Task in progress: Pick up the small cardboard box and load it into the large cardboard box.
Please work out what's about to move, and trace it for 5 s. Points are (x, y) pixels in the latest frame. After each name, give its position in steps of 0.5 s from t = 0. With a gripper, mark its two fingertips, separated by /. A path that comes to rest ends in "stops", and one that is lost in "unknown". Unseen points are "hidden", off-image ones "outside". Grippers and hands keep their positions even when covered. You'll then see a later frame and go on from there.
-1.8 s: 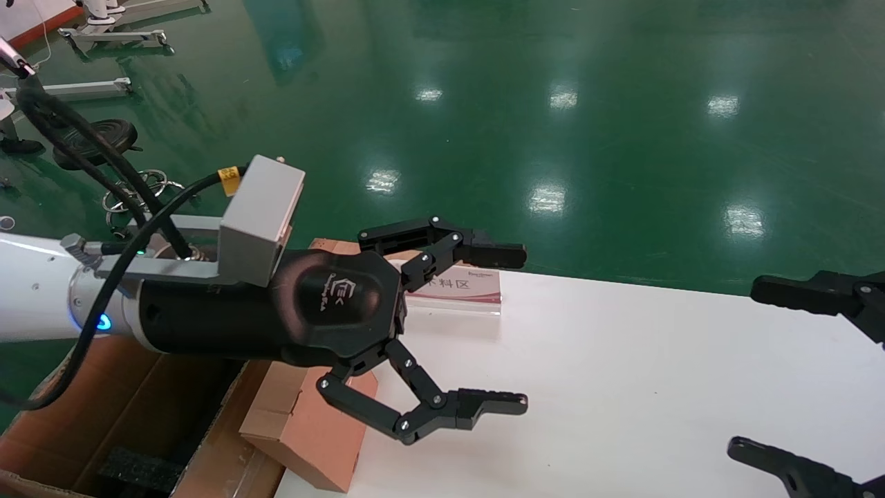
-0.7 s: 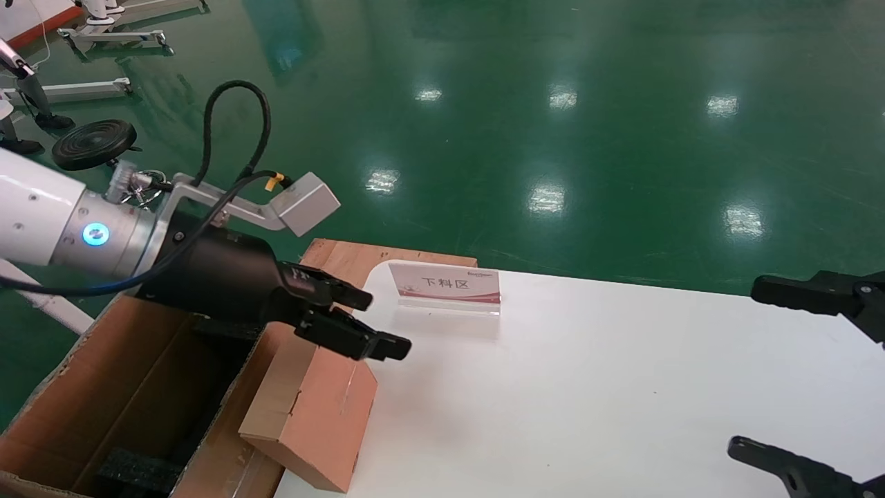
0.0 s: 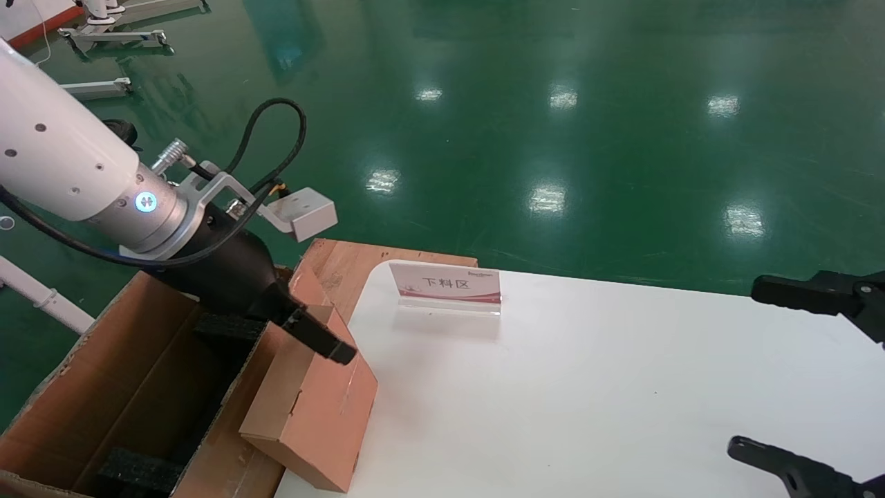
small cardboard box: (311, 398) (311, 398) (311, 398) (311, 398) (311, 398) (311, 398) (310, 397) (308, 382) (303, 304) (248, 149) (165, 181)
left gripper: (353, 357)/(324, 335) (306, 365)/(282, 347) (321, 373)/(292, 356) (325, 386)/(295, 367) (315, 407)/(285, 386) (317, 404)/(286, 383) (311, 399)/(286, 384) (308, 381)/(290, 374) (308, 310)/(291, 306) (251, 161)/(235, 164) (171, 184)/(158, 189)
right gripper: (752, 289)/(729, 447) (752, 289)/(729, 447) (752, 289)/(729, 447) (752, 289)/(729, 447) (752, 289)/(729, 447) (750, 289)/(726, 444) (733, 303)/(715, 417) (717, 324)/(706, 382) (712, 342)/(710, 360) stops

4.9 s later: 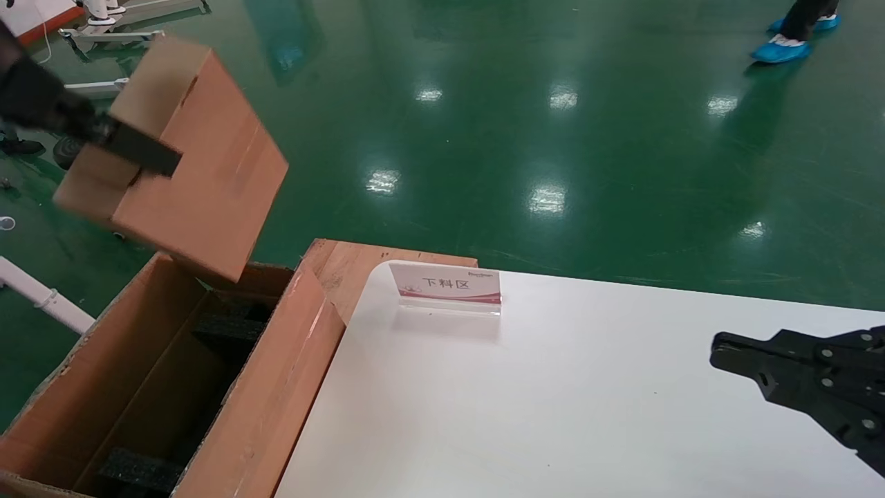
small cardboard box: (173, 159) (135, 262) (133, 277) (145, 269) (134, 276) (128, 264) (96, 283) (85, 295) (100, 318) (106, 354) (96, 375)
left gripper: (177, 165)/(163, 169) (148, 258)/(139, 262) (144, 270)/(135, 274) (163, 256)/(151, 265) (159, 258)/(146, 267) (154, 251)/(141, 260) (131, 265)/(119, 275) (118, 277)/(108, 287) (124, 298)/(113, 308) (123, 336)/(112, 345) (104, 365)/(94, 372)
right gripper: (712, 342)/(711, 357) (718, 322)/(706, 382) (736, 297)/(715, 423) (750, 290)/(727, 443) stops

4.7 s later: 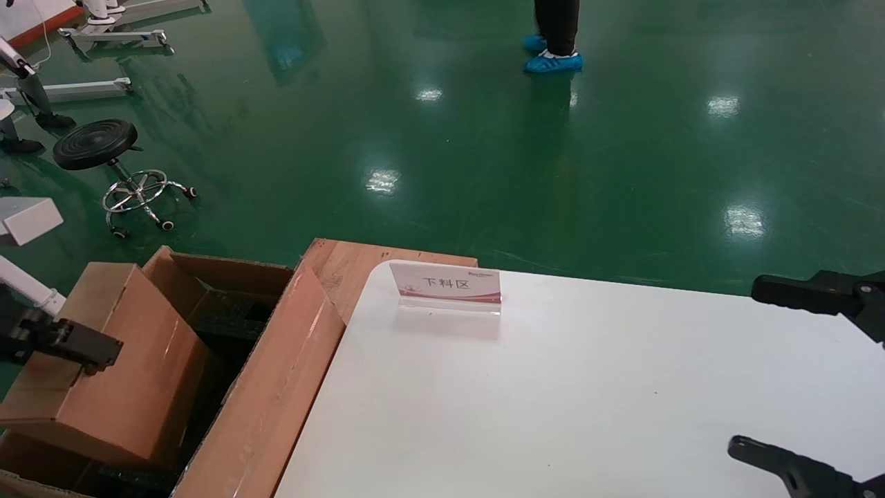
small cardboard box: (105, 368) (90, 379) (67, 387) (45, 386) (46, 389) (62, 364) (77, 362) (79, 371) (79, 373) (124, 387) (168, 400)
left gripper: (119, 354)/(108, 362) (94, 372)/(85, 379) (53, 383)/(46, 389) (12, 380)/(6, 387) (11, 382)/(6, 389) (26, 368)/(21, 375) (47, 367)/(40, 373) (53, 375)/(46, 380) (51, 378)/(39, 386) (105, 324)/(89, 324) (160, 270)/(139, 261)

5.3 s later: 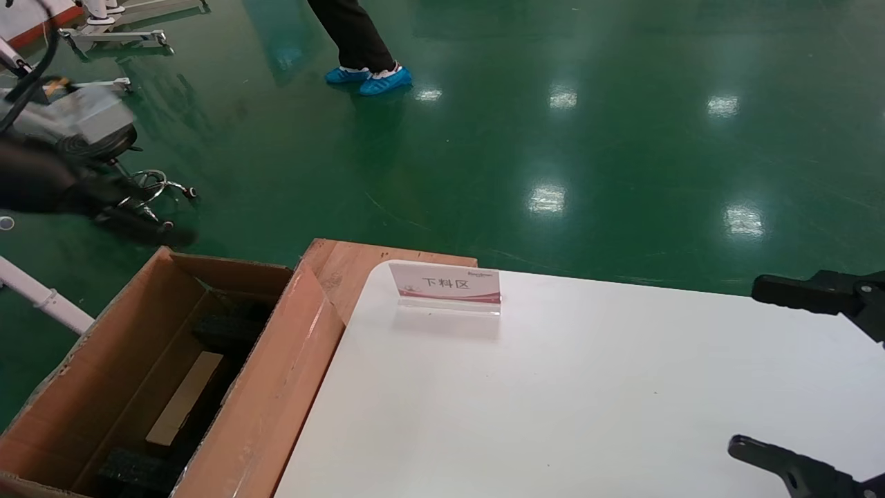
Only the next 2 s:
left gripper: (192, 238)/(169, 224) (269, 249)/(245, 217) (345, 260)/(321, 209) (431, 295)/(411, 225) (485, 326)/(472, 243)

